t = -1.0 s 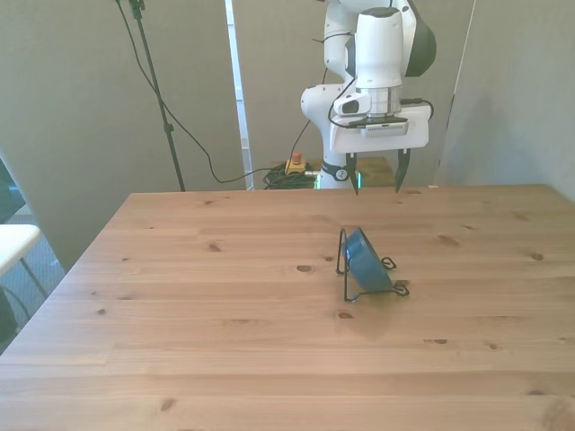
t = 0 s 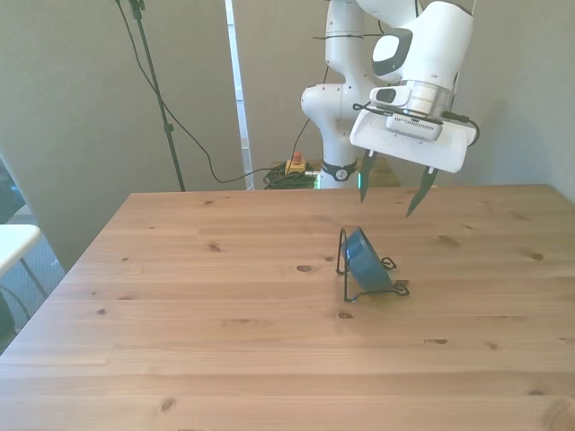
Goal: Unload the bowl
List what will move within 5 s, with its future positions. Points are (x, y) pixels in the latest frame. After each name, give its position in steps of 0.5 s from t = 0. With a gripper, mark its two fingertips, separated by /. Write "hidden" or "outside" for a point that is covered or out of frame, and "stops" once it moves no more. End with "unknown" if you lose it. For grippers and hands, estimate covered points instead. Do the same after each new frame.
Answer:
blue bowl: (367, 260) (367, 260) (367, 260) (367, 260) (367, 260) (369, 260) (370, 260) (356, 241) (339, 219) (323, 198) (286, 241)
gripper: (364, 200)/(405, 213) (357, 219)/(399, 234) (347, 231)/(388, 249) (338, 236)/(378, 254) (343, 241)/(371, 254) (348, 240)/(357, 244) (350, 240)/(351, 241) (368, 216)/(368, 216) (362, 188)/(362, 188) (291, 200)/(291, 200) (264, 235)/(264, 235)

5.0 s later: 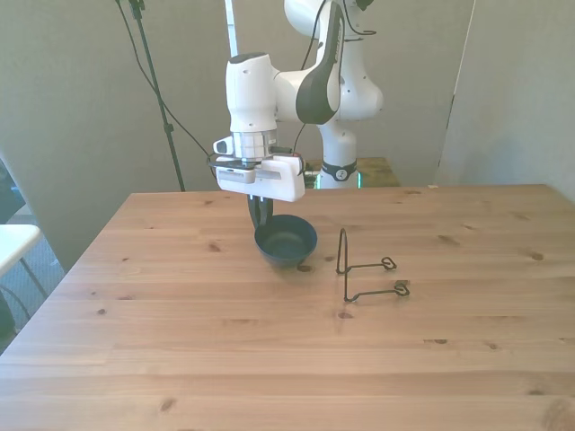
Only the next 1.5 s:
blue bowl: (286, 241) (277, 249) stops
gripper: (264, 235)/(264, 235) (255, 244)/(255, 244) (255, 241)/(259, 242) (287, 195)/(310, 197)

